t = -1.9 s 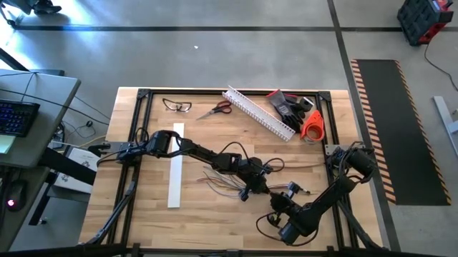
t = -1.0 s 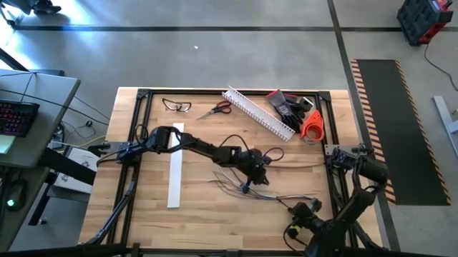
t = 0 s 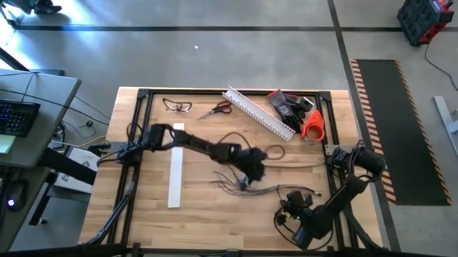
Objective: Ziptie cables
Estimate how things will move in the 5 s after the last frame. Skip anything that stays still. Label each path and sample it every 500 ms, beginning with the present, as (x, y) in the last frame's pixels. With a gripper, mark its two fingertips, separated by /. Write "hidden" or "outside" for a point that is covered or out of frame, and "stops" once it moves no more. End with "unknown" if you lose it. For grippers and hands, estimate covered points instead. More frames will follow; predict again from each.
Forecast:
multicolored wire bundle: (258, 189) (256, 191) (254, 194) (252, 196) stops
black zip tie: (283, 200) (276, 194) (272, 196) (271, 198) (272, 198) (276, 203) (276, 194) stops
black zip tie: (295, 166) (295, 166) (289, 152) (286, 144) stops
robot's left gripper: (262, 175)/(259, 179) (231, 194)/(231, 194) (247, 197)/(247, 198) (263, 191)/(260, 195) (264, 184)/(262, 188) (265, 186)/(265, 186) (263, 189)/(263, 189) (267, 189)/(265, 191) stops
robot's right gripper: (281, 202)/(281, 202) (271, 195)/(271, 195) (264, 193)/(264, 193) (266, 196)/(266, 196) (265, 196)/(265, 196) (267, 197)/(267, 197) (278, 200)/(280, 198) (280, 199)/(283, 193) (275, 198)/(278, 191) stops

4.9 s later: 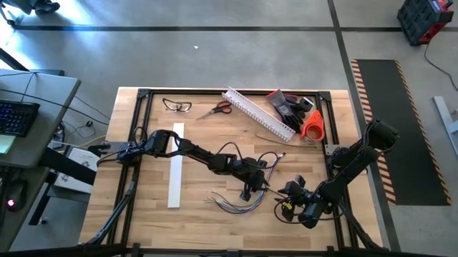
robot's right gripper: (275, 199)/(278, 192) (274, 198)/(276, 190) (272, 191)/(274, 185) (273, 189)/(273, 189) (273, 189)/(273, 189) (272, 190)/(272, 190) (273, 190)/(273, 190) (273, 191)/(273, 191) (278, 194)/(278, 194) (286, 199)/(286, 199) (278, 197)/(280, 187)

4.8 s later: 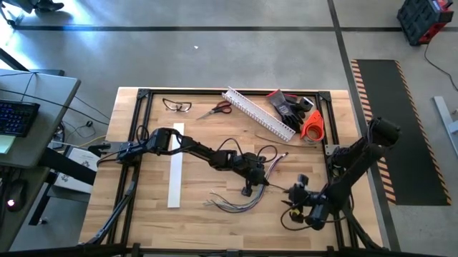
robot's right gripper: (282, 201)/(283, 194) (272, 190)/(274, 182) (271, 187)/(272, 184) (271, 186)/(272, 185) (271, 186)/(271, 185) (270, 187)/(271, 185) (270, 187)/(271, 186) (271, 186)/(272, 184) (272, 187)/(274, 183) (272, 187)/(272, 186) (277, 188)/(277, 188)

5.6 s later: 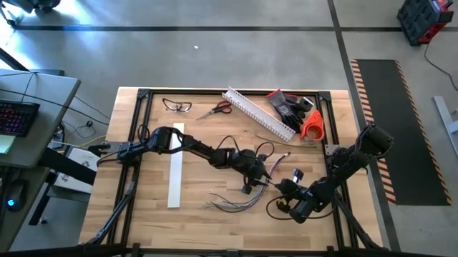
robot's right gripper: (276, 186)/(276, 186) (275, 185)/(275, 185) (275, 183)/(275, 183) (274, 186)/(274, 182) (270, 187)/(270, 181) (273, 179)/(275, 175) (274, 178)/(274, 178) stops

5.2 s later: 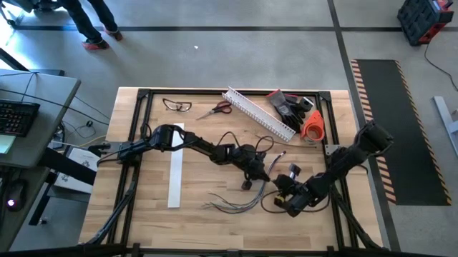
black zip tie: (278, 183) (283, 185) (287, 189) (290, 193) stops

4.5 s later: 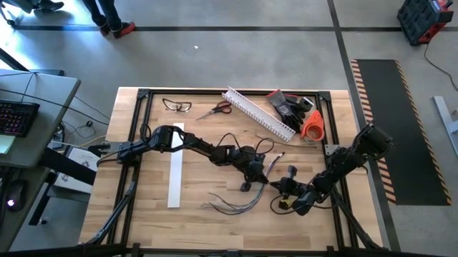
robot's left gripper: (268, 184)/(268, 184) (267, 185)/(267, 185) (267, 187)/(267, 187) (267, 187)/(267, 187) (267, 187)/(267, 187) (263, 185)/(263, 185) (260, 181)/(259, 184) (251, 172)/(250, 173) (249, 170)/(249, 171) (247, 182)/(247, 183) (246, 191)/(245, 192)
robot's right gripper: (271, 185)/(271, 185) (277, 189)/(277, 189) (270, 188)/(272, 180) (268, 188)/(269, 184) (269, 188)/(269, 187) (275, 192)/(275, 192) (276, 199)/(278, 193) (285, 179)/(287, 172) (293, 156)/(295, 153) (298, 151)/(302, 146) (295, 151)/(297, 149)

